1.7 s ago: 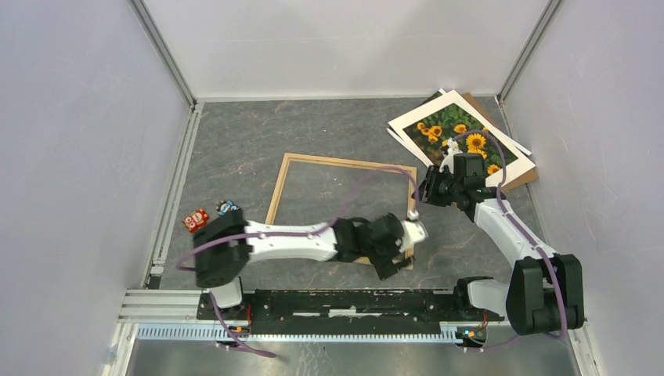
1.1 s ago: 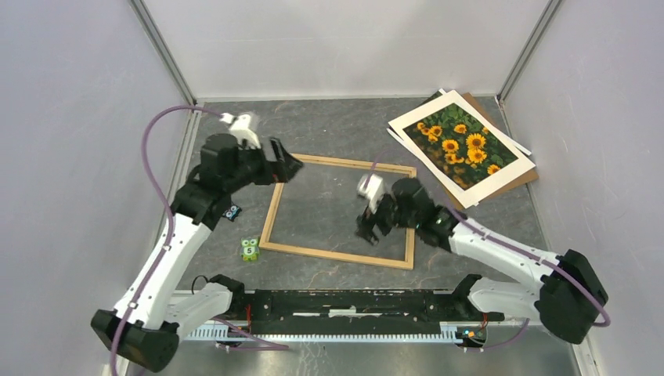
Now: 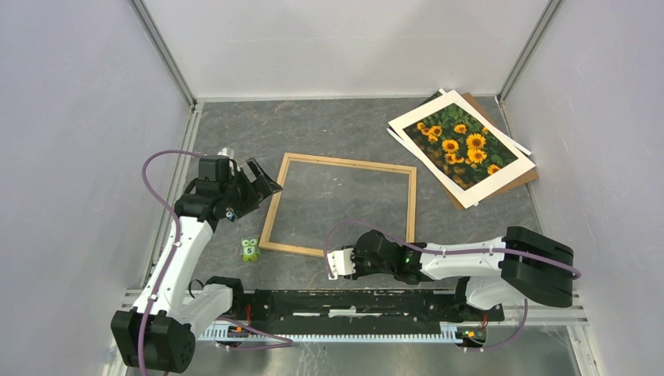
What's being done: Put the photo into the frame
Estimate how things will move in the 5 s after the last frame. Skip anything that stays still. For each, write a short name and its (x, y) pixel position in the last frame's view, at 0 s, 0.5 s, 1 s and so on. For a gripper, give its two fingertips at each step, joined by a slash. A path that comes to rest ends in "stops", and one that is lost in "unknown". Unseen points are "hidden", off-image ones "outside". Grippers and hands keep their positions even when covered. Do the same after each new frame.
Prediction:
clear transparent sheet: (343, 209) (342, 204) (341, 199) (342, 197) (342, 197) (342, 197) (342, 195) (342, 194) (341, 193) (333, 186) (306, 170)
robot's left gripper: (259, 204)/(280, 187) (257, 197)/(279, 181) (252, 192)/(269, 175) (260, 223)/(272, 208) (272, 215)/(279, 205) (279, 207)/(285, 198) (284, 195)/(287, 192) (286, 192)/(286, 192) (287, 185)/(287, 185) (271, 168)/(271, 168) (244, 134)/(244, 134)
robot's right gripper: (350, 261)/(349, 252) (350, 253)/(350, 249) (350, 243)/(351, 239) (351, 241)/(351, 236) (350, 241)/(350, 237) (351, 242)/(351, 238) (351, 243)/(351, 238) stops

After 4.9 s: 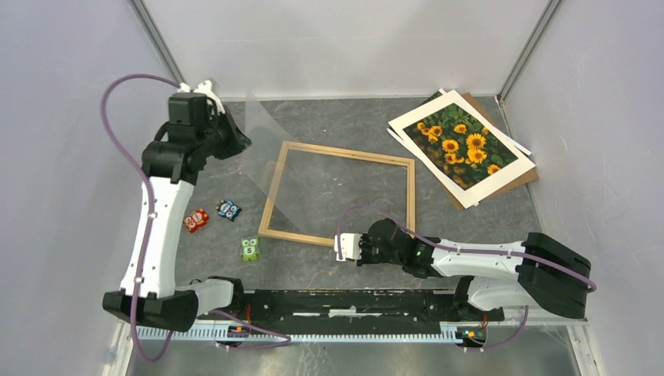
clear transparent sheet: (307, 172) (297, 150) (293, 134) (317, 152) (341, 170) (345, 174) (347, 174) (347, 180) (348, 192) (349, 198) (349, 198)
robot's left gripper: (248, 140)/(248, 140) (238, 98)/(238, 98) (307, 53)/(307, 53) (297, 96)/(297, 96) (293, 152)/(293, 152) (279, 161)/(279, 161) (281, 166)/(281, 166) (280, 176)/(281, 175) (265, 189)/(276, 176) (268, 193)/(283, 179) (270, 198)/(286, 182)
robot's right gripper: (352, 248)/(353, 244) (356, 256)/(360, 231) (377, 180)/(403, 169) (412, 172)/(435, 175) (402, 189)/(417, 196) (392, 198)/(404, 206) (384, 196)/(391, 204) (387, 188)/(387, 188) (388, 204)/(388, 204) stops

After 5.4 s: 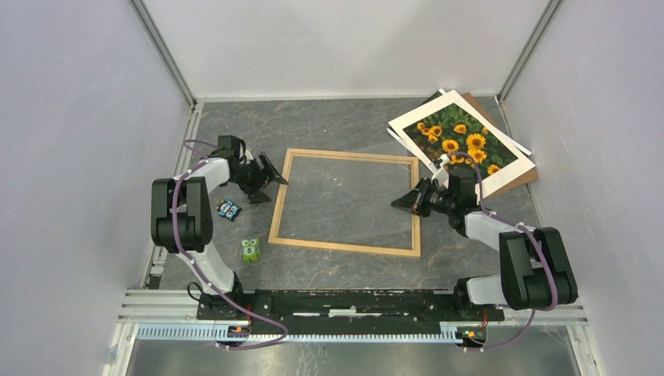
robot's right gripper: (392, 203)/(392, 203) (392, 203)/(392, 203) (392, 205)/(392, 205) (393, 207)/(393, 207) (394, 209)/(394, 209) (394, 210)/(394, 210) (393, 213)/(393, 213) (394, 212)/(397, 213) (396, 218)/(401, 220) (395, 213)/(395, 213) (389, 206)/(389, 206)

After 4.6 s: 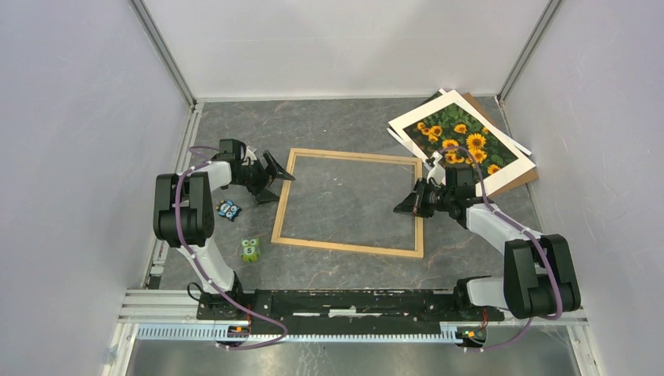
robot's right gripper: (394, 209)/(394, 209) (388, 204)/(388, 204) (385, 200)/(385, 200) (387, 190)/(391, 191) (389, 209)/(395, 212) (394, 206)/(394, 206) (389, 202)/(389, 202) (390, 209)/(390, 209) (390, 209)/(390, 209) (390, 212)/(390, 212) (388, 216)/(388, 216)

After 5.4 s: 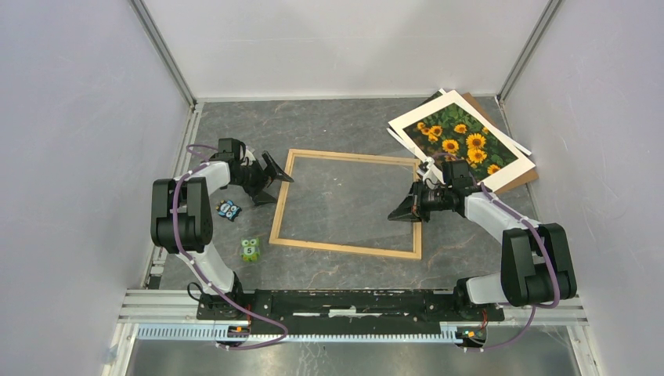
clear transparent sheet: (350, 201) (350, 201) (350, 201) (350, 201) (349, 201) (347, 199) (347, 196) (346, 194) (346, 195) (346, 198) (343, 189)
robot's left gripper: (278, 199)/(292, 181) (278, 199)/(292, 181) (278, 199)/(293, 181) (278, 199)/(293, 181) (276, 198)/(291, 180) (274, 196)/(290, 178) (274, 196)/(290, 178) (274, 196)/(290, 178) (275, 196)/(290, 178) (275, 199)/(291, 182) (277, 182)/(294, 168)
robot's right gripper: (388, 217)/(388, 217) (389, 215)/(389, 215) (392, 203)/(403, 206) (404, 210)/(404, 210) (396, 208)/(396, 208) (397, 205)/(397, 205) (395, 203)/(395, 203) (388, 196)/(388, 196) (386, 196)/(392, 201) (388, 206)/(394, 209) (397, 203)/(397, 203)

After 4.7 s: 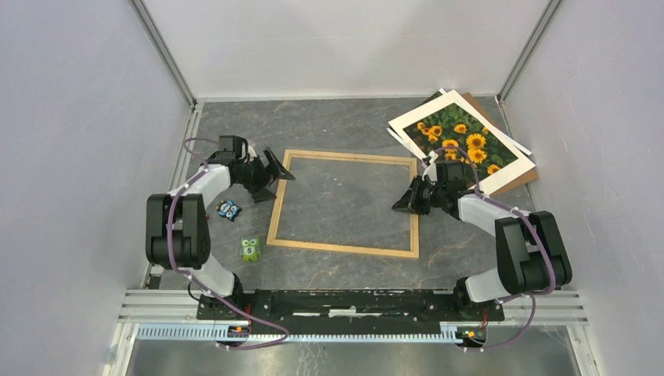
clear transparent sheet: (347, 199) (339, 178) (324, 160) (314, 168) (325, 188) (335, 196) (339, 197) (341, 197) stops
robot's left gripper: (277, 195)/(294, 178) (272, 177)/(290, 163) (250, 133)/(271, 121) (238, 126)/(262, 112) (254, 162)/(277, 150) (261, 164)/(285, 153) (267, 176)/(288, 162) stops
robot's right gripper: (393, 207)/(393, 207) (391, 184)/(391, 184) (327, 144)/(327, 144) (330, 162)/(330, 162) (366, 197)/(366, 197) (373, 200)/(373, 200) (378, 202)/(378, 202) (382, 202)/(382, 202) stops

